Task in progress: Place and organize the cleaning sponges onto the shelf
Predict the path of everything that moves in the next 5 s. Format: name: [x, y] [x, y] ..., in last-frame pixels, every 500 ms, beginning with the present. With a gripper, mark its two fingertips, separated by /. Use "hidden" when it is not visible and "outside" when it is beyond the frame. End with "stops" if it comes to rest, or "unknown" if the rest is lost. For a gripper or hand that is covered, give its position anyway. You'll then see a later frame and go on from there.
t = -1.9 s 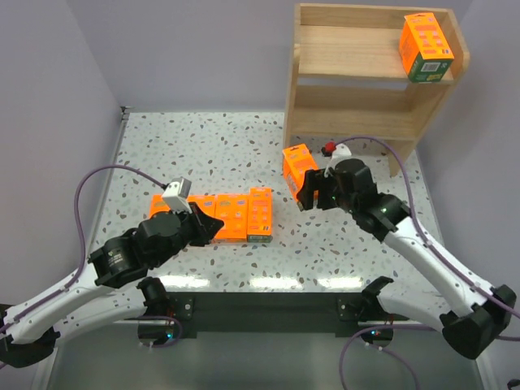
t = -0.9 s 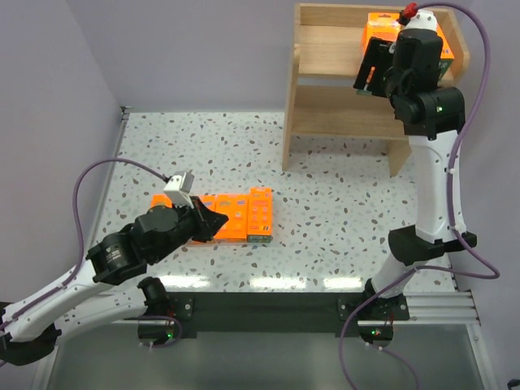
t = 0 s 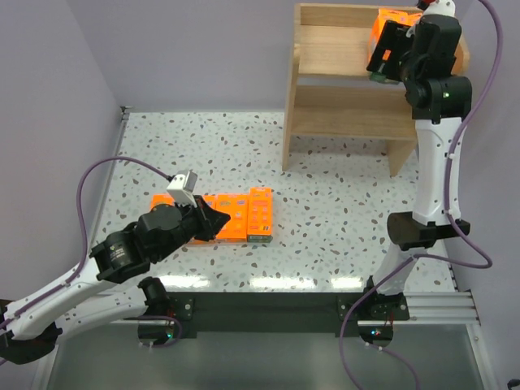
orange and green sponge box: [260, 215] [260, 215] [260, 215] [260, 215] [271, 213] [277, 212] [281, 207] [283, 201] [281, 200] [280, 198] [282, 194]
flat orange sponge box: [231, 218] [231, 218] [231, 218] [231, 218] [239, 220] [242, 221] [241, 218] [238, 214] stops
robot's left gripper: [229, 215]/[229, 215] [231, 215]/[231, 216] [232, 212]/[232, 212] [234, 225]/[234, 225] [256, 228]/[256, 228] [276, 227]/[276, 227] [268, 219]/[269, 219] [266, 198]/[267, 198] [251, 201]/[252, 201] [242, 206]/[242, 206] [229, 216]/[229, 216]
robot's right gripper: [375, 55]/[407, 62] [376, 38]/[412, 47] [407, 61]/[447, 70] [354, 200]/[359, 201] [334, 237]/[346, 240] [317, 231]/[335, 233] [298, 226]/[322, 218] [292, 222]/[314, 208] [286, 217]/[309, 205] [280, 219]/[303, 209] [283, 215]/[301, 208]

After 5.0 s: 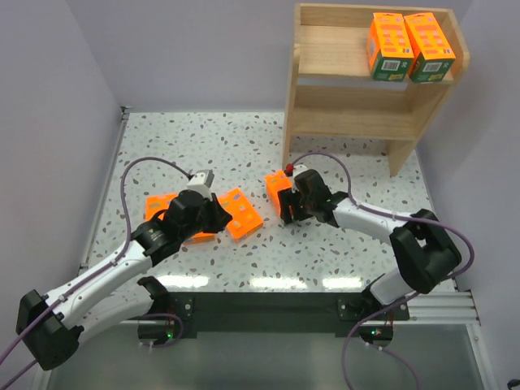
orange and green sponge box: [280, 196] [301, 167] [343, 65] [353, 47] [349, 38] [340, 42] stops
robot's left gripper: [230, 216]/[230, 216] [223, 218]/[223, 218] [223, 216]/[223, 216] [218, 213]/[218, 213] [215, 214]/[215, 214] [216, 213]/[216, 213] [217, 204]/[217, 204] [227, 202]/[227, 202] stops
robot's right gripper: [283, 216]/[300, 209] [300, 194]/[320, 185] [327, 99]/[357, 96] [323, 73]/[354, 73] [332, 64]/[361, 65] [324, 55]/[361, 56] [353, 44]/[385, 48] [402, 73]/[402, 73] [384, 71]/[384, 71] [371, 76]/[371, 76] [341, 79]/[342, 79]

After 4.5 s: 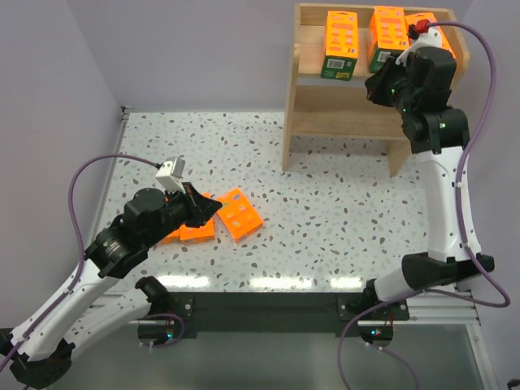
flat orange sponge box: [238, 214] [238, 214] [238, 214] [238, 214] [238, 214] [240, 212] [244, 209] [246, 207] [240, 208] [249, 224] [253, 229]
robot's left gripper: [220, 202]/[220, 202] [223, 203]/[224, 203] [221, 203]/[221, 203] [217, 209]/[218, 209] [218, 233]/[218, 233] [222, 236]/[223, 236] [254, 227]/[255, 227] [251, 227]/[252, 227] [229, 227]/[230, 227] [218, 231]/[219, 231] [217, 229]/[217, 229]
robot's right gripper: [369, 80]/[369, 80] [340, 78]/[340, 78] [342, 54]/[342, 54] [306, 167]/[306, 167] [296, 213]/[298, 213] [281, 205]/[282, 205] [274, 199]/[288, 205] [262, 200]/[278, 204] [259, 201]/[259, 201] [273, 218]/[273, 218] [297, 195]/[297, 195]

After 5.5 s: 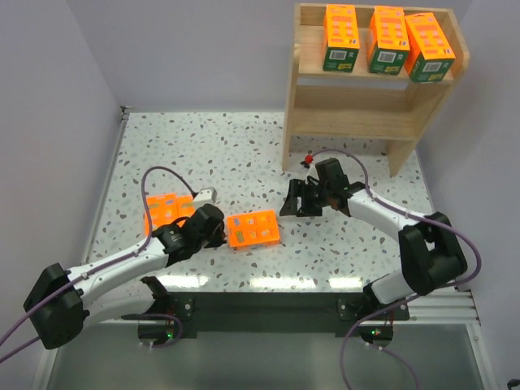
flat orange sponge box: [253, 229] [253, 229] [261, 234] [280, 250] [273, 239] [271, 240] [257, 211] [257, 210] [257, 210] [262, 211] [272, 212]
robot's left gripper: [223, 233]/[223, 233] [227, 231]/[231, 231] [236, 235]/[238, 235] [255, 246]/[256, 246] [248, 235]/[248, 235] [247, 246]/[247, 246] [259, 258]/[259, 258] [241, 225]/[241, 225] [226, 207]/[227, 207] [242, 210]/[243, 210] [266, 233]/[267, 233]
robot's right gripper: [281, 214]/[296, 214] [278, 216]/[293, 216] [284, 222]/[298, 222] [300, 245]/[300, 245] [303, 274]/[303, 274] [291, 264]/[291, 264] [273, 219]/[273, 219] [288, 222]/[288, 222] [295, 236]/[295, 236] [303, 251]/[303, 251] [287, 244]/[304, 251]

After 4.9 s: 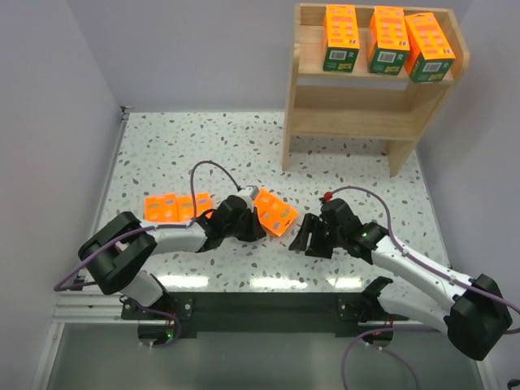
flat orange sponge box: [273, 212] [271, 213] [269, 213] [266, 215] [290, 178] [322, 155] [365, 138] [388, 126] [396, 116] [400, 109] [398, 110]
robot's left gripper: [265, 232]/[265, 232] [261, 231]/[261, 231] [244, 227]/[245, 227] [233, 230]/[233, 230] [222, 224]/[223, 224] [220, 224]/[221, 224] [220, 222]/[220, 222] [224, 223]/[225, 223] stops
robot's right gripper: [290, 248]/[305, 253] [291, 220]/[305, 230] [285, 213]/[292, 218] [282, 218]/[282, 218] [298, 194]/[298, 194] [336, 171]/[336, 171] [374, 150]/[374, 150] [393, 143]/[392, 143] [404, 125]/[404, 125] stops

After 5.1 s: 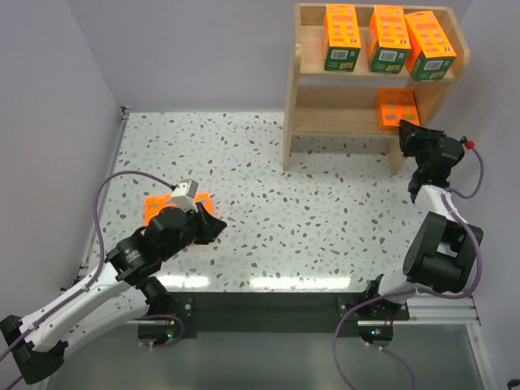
flat orange sponge box: [196, 218] [196, 218] [196, 218] [202, 218] [223, 219] [229, 221] [243, 226] [243, 226] [243, 226] [244, 240] [242, 246]
flat orange sponge box: [162, 219] [162, 219] [162, 219] [167, 216] [176, 207] [169, 210] stops
robot's left gripper: [225, 223]/[225, 223] [217, 222]/[217, 222] [174, 215]/[174, 214] [173, 214]/[173, 214] [210, 204]/[210, 204] [202, 199]/[202, 199] [259, 206]/[259, 207] [264, 204]/[265, 205] [240, 196]/[241, 196] [256, 220]/[257, 220] [251, 211]/[252, 211]
robot's right gripper: [402, 121]/[401, 125] [401, 116]/[397, 133] [329, 198]/[337, 208] [326, 216]/[335, 225] [326, 217]/[335, 226] [325, 220]/[335, 228] [324, 226]/[335, 234] [308, 225]/[322, 232] [306, 222]/[319, 228] [297, 228]/[310, 233] [276, 248]/[289, 251]

